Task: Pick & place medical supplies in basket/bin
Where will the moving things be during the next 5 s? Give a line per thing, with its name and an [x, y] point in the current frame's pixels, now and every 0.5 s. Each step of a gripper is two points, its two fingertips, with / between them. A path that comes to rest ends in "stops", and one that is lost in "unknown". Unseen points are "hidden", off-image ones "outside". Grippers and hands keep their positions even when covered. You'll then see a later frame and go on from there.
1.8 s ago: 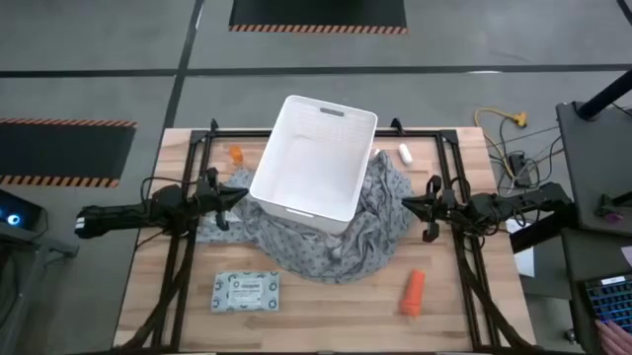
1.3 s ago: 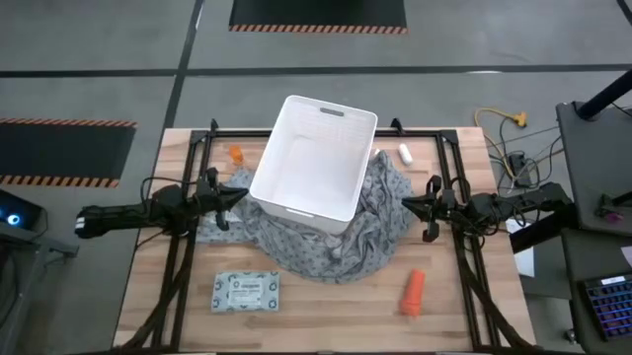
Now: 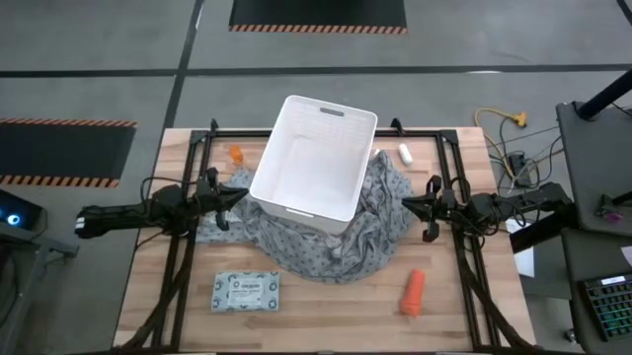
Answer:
robot's right gripper: [402, 203]/[402, 201] [402, 202]/[402, 201] [405, 192]/[405, 190] [420, 173]/[420, 166] [412, 160]/[422, 153] [406, 164]/[420, 160] [401, 151]/[418, 148] [394, 146]/[410, 142] [394, 154]/[411, 148] [393, 154]/[407, 149] [396, 155]/[407, 151]

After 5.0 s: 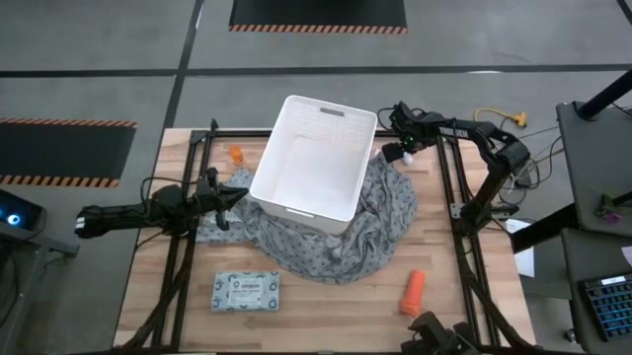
small white bottle: [406, 155] [406, 154] [408, 147] [406, 114] [380, 101] [356, 113] [354, 117] hidden [330, 147] stops
robot's right gripper: [396, 155]/[407, 151] [400, 156]/[405, 154] [405, 152]/[408, 151] [401, 120]/[404, 119] [376, 105]/[378, 103] [351, 120]/[353, 118] [349, 121]/[354, 116] [354, 125]/[361, 118] [376, 131]/[385, 124] [392, 189]/[403, 184] [407, 241]/[428, 236]

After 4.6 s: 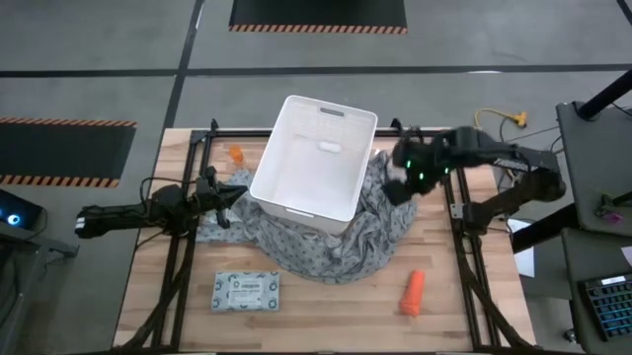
orange flashlight: [413, 293] [413, 293] [413, 293] [413, 293] [414, 295] [391, 246] [368, 196] [349, 152] [342, 129] [340, 138] [333, 160]
robot's right gripper: [395, 201]/[406, 196] [410, 248]/[431, 245] [409, 271]/[431, 272] [405, 286]/[425, 285] [407, 294]/[422, 292] [385, 286]/[393, 284] [355, 213]/[362, 205] [336, 152]/[340, 143] [334, 130]/[338, 122] [337, 127]/[342, 117] [340, 128]/[349, 115]

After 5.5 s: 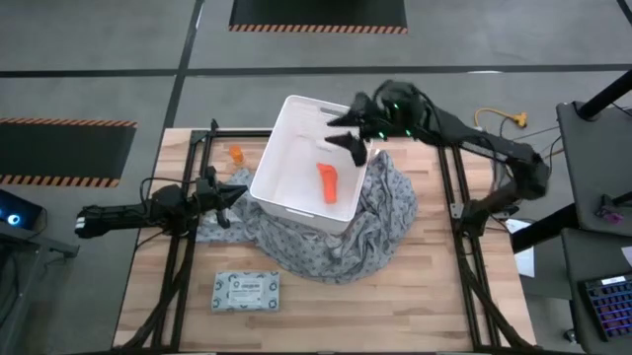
robot's left gripper: [247, 188]/[247, 188] [247, 188]/[247, 188] [247, 188]/[247, 188] [243, 182]/[244, 185] [222, 147]/[227, 155] [213, 126]/[231, 131] [226, 122]/[244, 125] [228, 129]/[245, 130] [227, 141]/[244, 143] [228, 149]/[244, 153] [229, 152]/[246, 155]
robot's right gripper: [327, 138]/[328, 124] [381, 183]/[380, 172] [402, 197]/[401, 190] [400, 195]/[400, 193] stops

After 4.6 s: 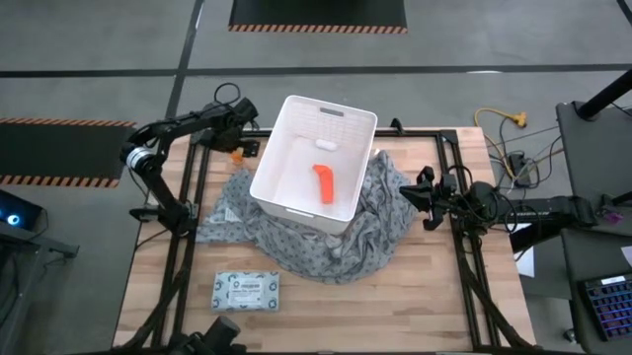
amber pill bottle: [236, 156] [237, 156] [238, 156] [236, 156] [231, 135] [254, 104] [290, 117] [308, 127] hidden hidden [301, 154]
robot's left gripper: [227, 151]/[244, 155] [229, 152]/[245, 155] [234, 150]/[245, 152] [233, 150]/[243, 152] [227, 132]/[237, 133] [243, 92]/[250, 93] [285, 110]/[291, 116] [307, 119]/[313, 127] [309, 135]/[314, 143] [303, 143]/[308, 151] [304, 134]/[311, 146]

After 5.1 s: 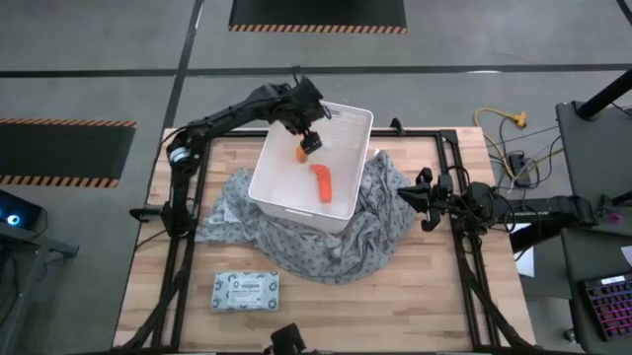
robot's left gripper: [306, 126]/[314, 140] [296, 129]/[297, 148] [254, 193]/[249, 213] [239, 242]/[233, 260] [231, 265]/[228, 279] [228, 272]/[224, 285] [229, 274]/[226, 287] [226, 280]/[224, 291] [228, 285]/[228, 286] [222, 284]/[221, 290] [236, 279]/[233, 290]

